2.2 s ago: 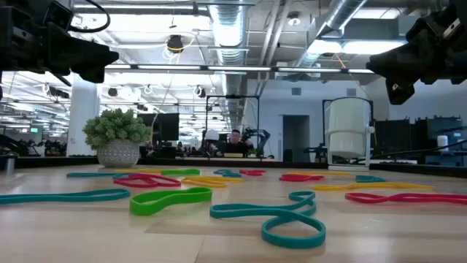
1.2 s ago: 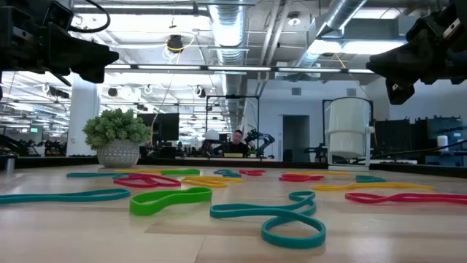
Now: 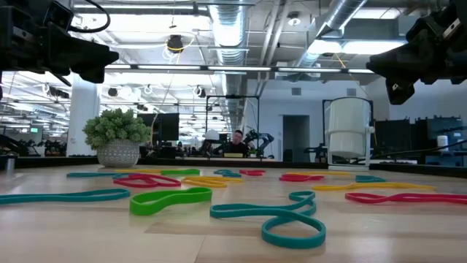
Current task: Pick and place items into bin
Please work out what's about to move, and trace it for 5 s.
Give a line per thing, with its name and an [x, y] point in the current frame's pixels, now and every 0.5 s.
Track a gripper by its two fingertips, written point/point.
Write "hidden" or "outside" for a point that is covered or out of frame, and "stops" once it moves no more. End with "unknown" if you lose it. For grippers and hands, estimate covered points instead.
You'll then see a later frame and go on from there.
robot's left gripper: [117, 57]/[108, 52] [116, 57]/[108, 52] [116, 57]/[108, 52] [116, 57]/[108, 52] [117, 54]/[109, 49] [127, 59]/[124, 56] [126, 63]/[122, 59] [123, 43]/[118, 39] [128, 44]/[127, 40] [138, 44]/[137, 40] [141, 48]/[140, 46]
robot's right gripper: [369, 62]/[366, 67] [369, 62]/[366, 67] [369, 62]/[366, 67] [369, 62]/[366, 67] [368, 63]/[365, 67] [371, 23]/[368, 28] [374, 16]/[370, 21] [369, 21]/[367, 25] [348, 53]/[348, 56] [310, 109]/[311, 108] [312, 151]/[311, 150]

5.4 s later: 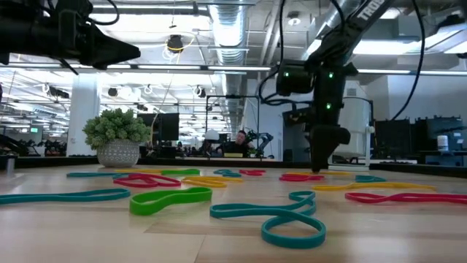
yellow rubber band: [317, 173] [317, 173] [322, 169] [338, 150] [393, 66] [427, 16] hidden hidden hidden hidden hidden
robot's left gripper: [140, 54]/[139, 52] [140, 57]/[139, 55] [140, 59]/[139, 56] [140, 59]/[138, 56] [140, 58]/[139, 56] [140, 58]/[138, 55] [140, 61]/[138, 57] [139, 62]/[138, 58] [139, 62]/[138, 58] [139, 62]/[138, 58] [138, 69]/[136, 67]
robot's right gripper: [315, 173]/[314, 171] [318, 179]/[317, 178] [314, 157]/[314, 157] [352, 129]/[352, 129] [418, 50]/[418, 50] outside outside outside outside outside outside

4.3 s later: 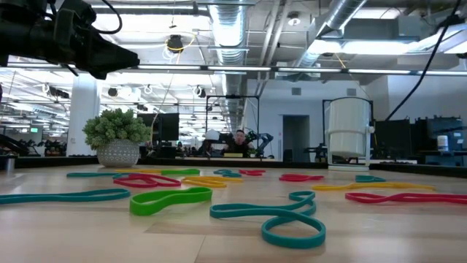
yellow rubber band: [374, 186] [374, 186] [374, 186] [374, 186] [374, 186] [375, 186] [376, 186] [376, 186] [382, 166] hidden hidden
robot's left gripper: [139, 62]/[138, 58] [139, 63]/[138, 59] [137, 73]/[136, 70] [137, 73]/[136, 70] [137, 75]/[135, 72] [136, 78]/[134, 75] [136, 78]/[134, 76] [135, 79]/[133, 76] [135, 79]/[133, 76] [134, 82]/[132, 79] [134, 83]/[132, 81]
robot's right gripper: outside outside outside [459, 92]/[456, 95] [375, 139]/[374, 140] [400, 186]/[397, 186] [388, 161]/[386, 162] [404, 194]/[400, 193] [397, 166]/[397, 166] outside outside

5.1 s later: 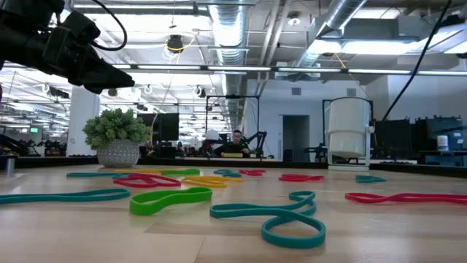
robot's right gripper: outside outside outside outside outside outside outside outside [293, 68]/[294, 72] [225, 151]/[226, 150] [227, 158]/[227, 159]

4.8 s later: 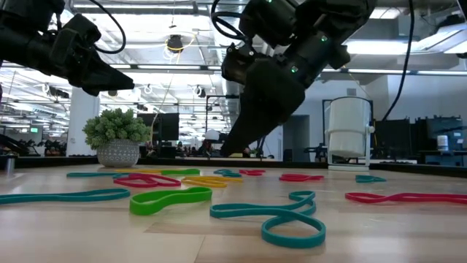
yellow rubber band: [210, 181] [210, 181] [210, 181] [265, 141] [356, 75] [447, 9] hidden hidden hidden hidden hidden
robot's left gripper: [134, 86]/[133, 83] [134, 86]/[133, 83] [132, 91]/[131, 88] [132, 92]/[130, 89] [131, 94]/[130, 91] [131, 94]/[130, 91] [131, 94]/[130, 91] [131, 94]/[130, 91] [132, 92]/[131, 90] [142, 61]/[142, 57] [164, 97]/[164, 97]
robot's right gripper: [224, 152]/[224, 153] [224, 155]/[224, 156] [222, 186]/[223, 186] [236, 172]/[236, 172] [361, 33]/[361, 33] outside outside outside outside [325, 64]/[325, 65] [308, 1]/[308, 5]

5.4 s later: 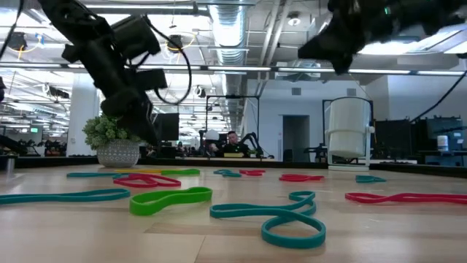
yellow rubber band: [141, 171] [141, 171] [141, 171] [165, 146] [206, 103] [211, 103] [210, 103] [211, 103] [236, 97] [270, 88] hidden
robot's left gripper: [158, 147]/[157, 148] [157, 168]/[156, 170] [150, 172]/[149, 174] [171, 160]/[171, 160] [227, 81]/[227, 81] [223, 90]/[223, 90] [223, 90]/[223, 90] [223, 90]/[223, 90] [224, 90]/[223, 89] [222, 94]/[222, 95] [222, 93]/[222, 94]
robot's right gripper: [298, 54]/[298, 58] [275, 73]/[275, 77] [273, 75]/[273, 78] [273, 75]/[273, 78] [248, 83]/[249, 87] [220, 93]/[223, 100] [220, 96]/[222, 99] [221, 97]/[221, 97] [227, 101]/[227, 101] [359, 68]/[359, 68] outside

